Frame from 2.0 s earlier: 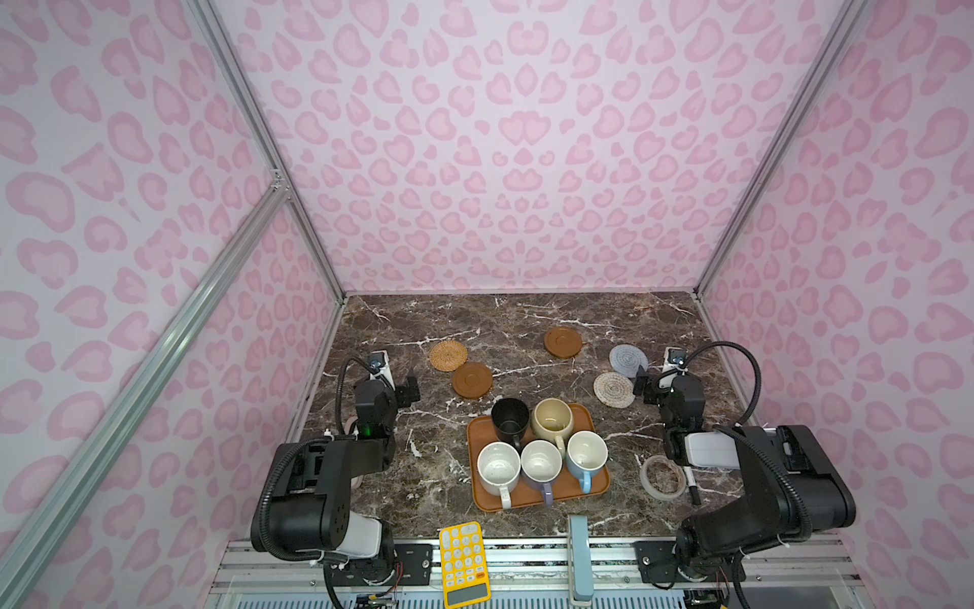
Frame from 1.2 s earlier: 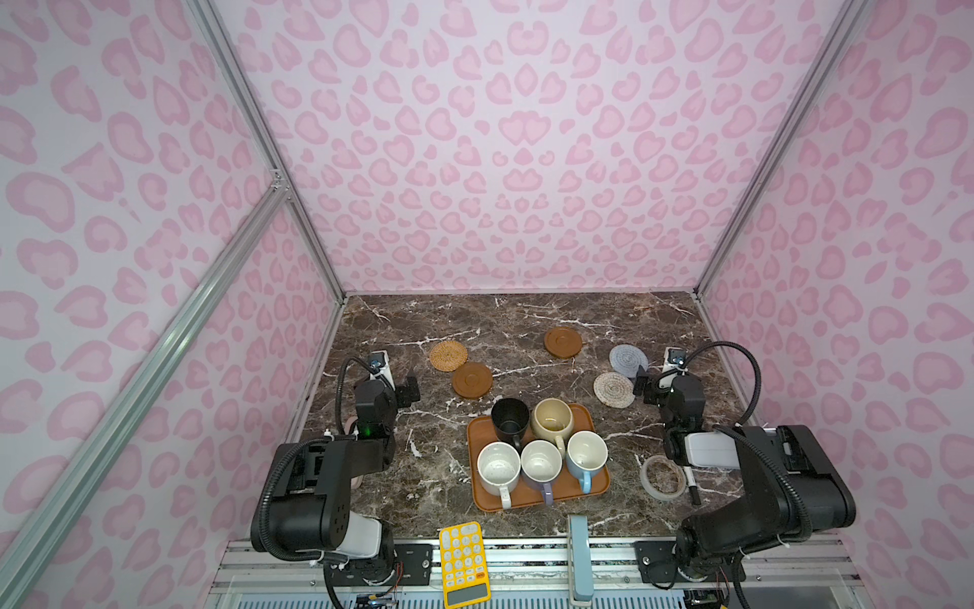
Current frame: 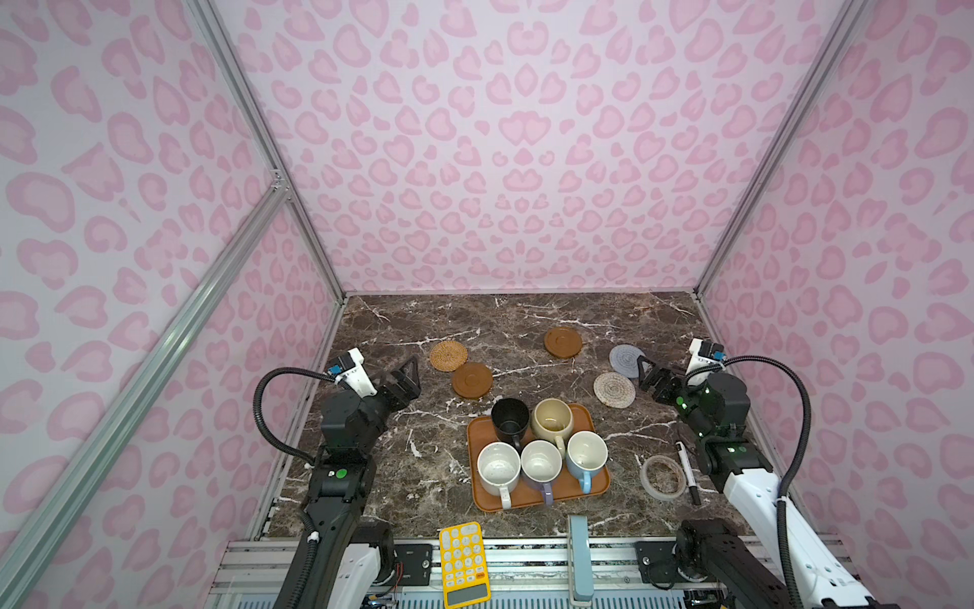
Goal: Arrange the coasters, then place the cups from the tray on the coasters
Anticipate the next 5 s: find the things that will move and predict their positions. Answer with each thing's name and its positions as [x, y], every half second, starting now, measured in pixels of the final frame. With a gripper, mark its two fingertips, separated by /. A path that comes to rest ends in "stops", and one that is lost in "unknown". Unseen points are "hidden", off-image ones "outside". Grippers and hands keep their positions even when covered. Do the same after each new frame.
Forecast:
light woven coaster: [447, 355] [447, 355] [447, 355] [447, 355] [446, 357] [437, 369] [431, 378] stops
robot's left gripper: [385, 370]/[414, 360] [406, 362]/[438, 349] [421, 349]/[446, 340] [430, 350]/[449, 345] [431, 355]/[445, 351] [421, 370]/[433, 367] [416, 367]/[434, 362] [441, 368]/[462, 363] [453, 381]/[471, 378] [455, 380]/[470, 378] [457, 373]/[470, 371]
robot's right gripper: [638, 358]/[670, 367] [569, 346]/[605, 343] [510, 343]/[540, 331] [492, 354]/[517, 340] [487, 363]/[511, 349] [486, 366]/[509, 352] [487, 365]/[511, 350] [508, 359]/[541, 342] [527, 359]/[560, 346] [531, 362]/[562, 352] [538, 362]/[570, 352]

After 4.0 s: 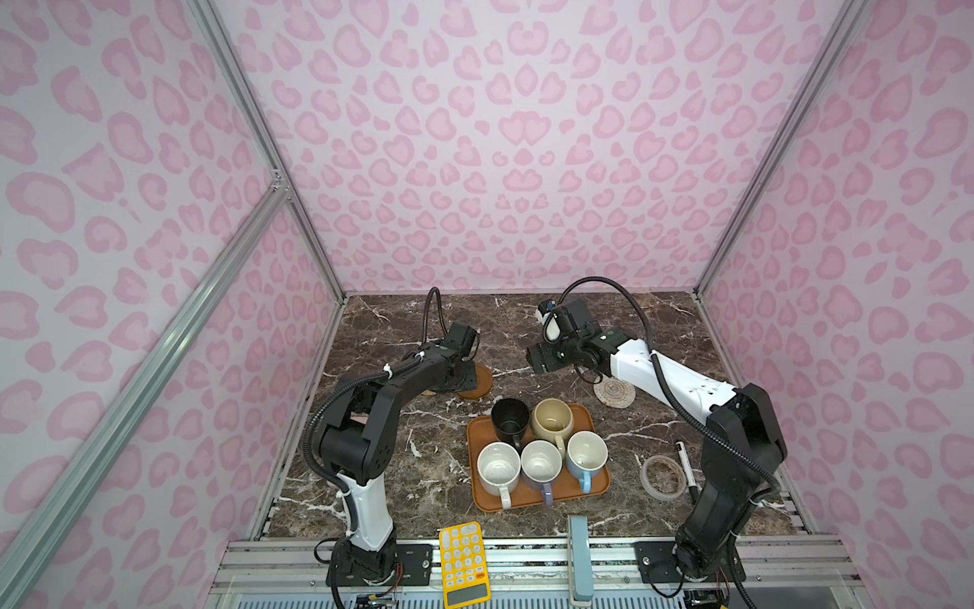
brown wooden coaster: hidden hidden [563, 341] [563, 341] [563, 341] [563, 341] [563, 341] [563, 341] [562, 343] [556, 354] [543, 367]
robot's left gripper: [453, 381]/[471, 378] [455, 380]/[470, 378] [457, 373]/[470, 371] [457, 371]/[470, 369] [455, 354]/[479, 350] [468, 333]/[501, 327] [490, 336]/[520, 330] [499, 336]/[530, 331] [494, 344]/[525, 338] [485, 350]/[517, 344] [478, 352]/[510, 346]
robot's right gripper: [527, 359]/[560, 346] [531, 362]/[562, 352] [538, 362]/[570, 352] [543, 359]/[575, 351] [542, 352]/[574, 344] [563, 337]/[595, 336] [569, 334]/[590, 335] [567, 341]/[585, 342] [562, 342]/[578, 341] [560, 355]/[576, 354] [547, 368]/[562, 365]

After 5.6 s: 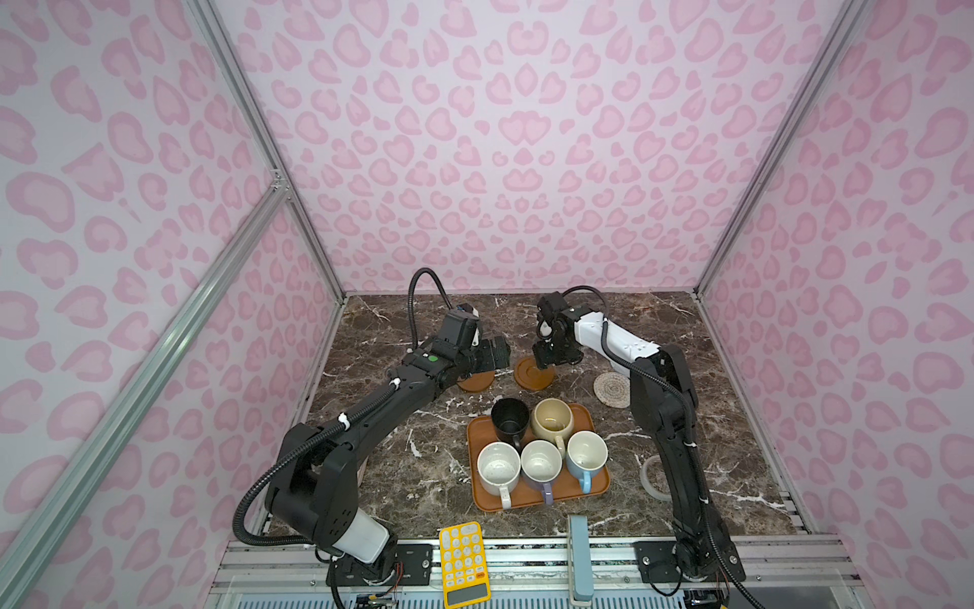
cream patterned coaster: [613, 390] [613, 390] [613, 390] [613, 390] [606, 381] [596, 374] [586, 370] stops
robot's left gripper: [477, 354]/[509, 348] [481, 346]/[514, 341] [529, 343]/[562, 346] [537, 339]/[571, 343] [541, 336]/[574, 341] [534, 337]/[567, 340] [536, 339]/[568, 341] [538, 330]/[571, 332] [552, 327]/[584, 329] [559, 333]/[591, 336] [556, 342]/[588, 346]
robot's right gripper: [537, 366]/[559, 361] [543, 351]/[576, 345] [594, 377]/[630, 380] [601, 390]/[622, 394] [590, 388]/[608, 390] [573, 371]/[589, 373] [570, 373]/[586, 375] [578, 350]/[609, 355] [611, 351]/[630, 356] [615, 359]/[630, 363] [616, 373]/[630, 376]

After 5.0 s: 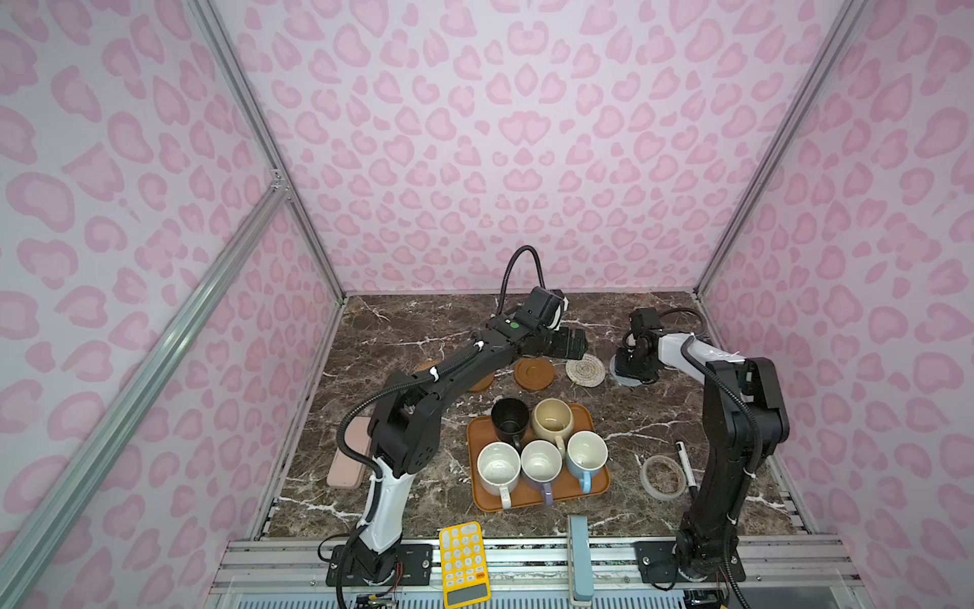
robot's left gripper: [556, 342]/[588, 346] [552, 341]/[585, 344] [527, 342]/[562, 346] [488, 373]/[523, 374] [493, 403]/[524, 404] [493, 419]/[526, 421] [497, 426]/[528, 429] [499, 422]/[525, 425] [499, 423]/[518, 425] [501, 424]/[511, 425] [501, 423]/[506, 424]
robot's right gripper: [616, 373]/[630, 376] [613, 368]/[632, 372] [605, 348]/[646, 352] [604, 384]/[644, 384] [590, 401]/[627, 400] [582, 406]/[617, 403] [580, 405]/[615, 401] [584, 403]/[619, 399] [584, 400]/[619, 397] [582, 401]/[618, 398] [576, 399]/[610, 396]

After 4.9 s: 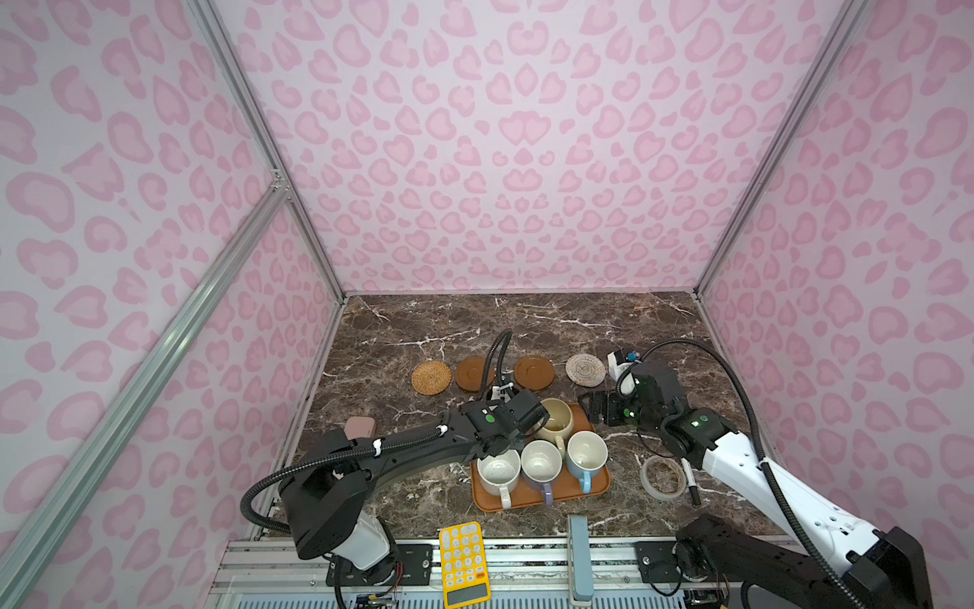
black mug: hidden [498, 388] [455, 361] [428, 360] stops
robot's left gripper: [503, 424]/[508, 424] [494, 409]/[500, 409] [455, 385]/[460, 385] [430, 380]/[435, 379] [430, 378]/[435, 377] [431, 377]/[435, 376] [420, 381]/[444, 376] [403, 372]/[438, 360] [439, 378]/[476, 373] [485, 398]/[518, 400] [491, 404]/[524, 406]
robot's right gripper: [578, 399]/[612, 396] [561, 390]/[595, 383] [524, 371]/[557, 362] [489, 366]/[521, 355] [485, 371]/[517, 359] [487, 374]/[519, 363] [492, 378]/[523, 367] [519, 388]/[554, 376] [559, 407]/[599, 399] [559, 418]/[597, 407] [550, 432]/[582, 417]

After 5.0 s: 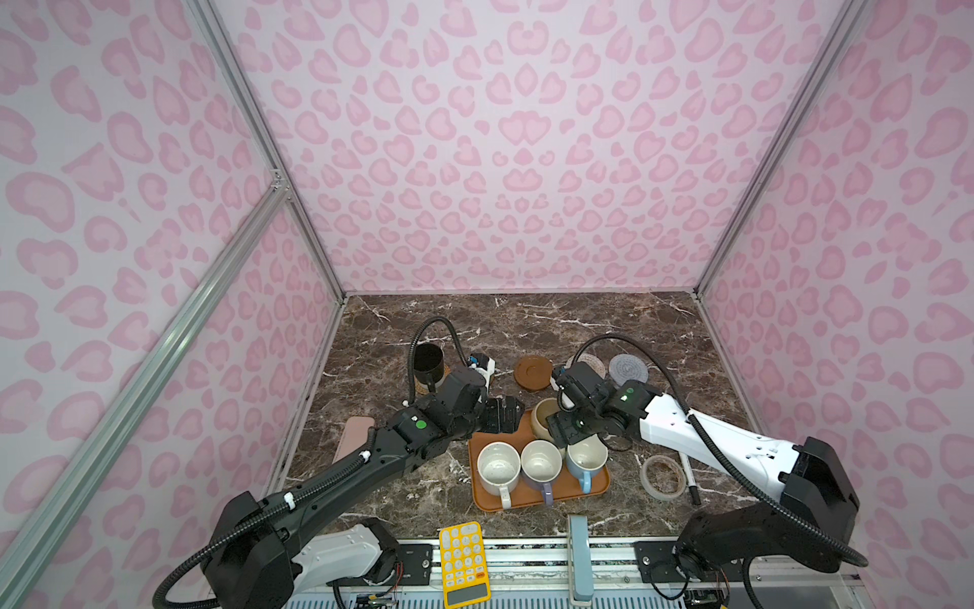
beige mug: [552, 420] [552, 419] [551, 415] [549, 408] [548, 399] [535, 389] [509, 368] [481, 355] [473, 364] stops
robot's left gripper: [491, 404]/[524, 406] [491, 403]/[524, 407] [491, 405]/[525, 408] [493, 401]/[527, 404] [486, 392]/[521, 394] [474, 385]/[508, 383] [450, 374]/[482, 367] [431, 375]/[462, 364] [431, 385]/[461, 374] stops
robot's right gripper: [550, 432]/[582, 417] [550, 436]/[575, 423] [560, 435]/[573, 429] [562, 428]/[567, 426] [562, 416]/[567, 413] [545, 406]/[551, 403] [519, 381]/[524, 379] [484, 363]/[490, 362] [478, 372]/[484, 370] [472, 385]/[487, 380] [469, 382]/[504, 373]

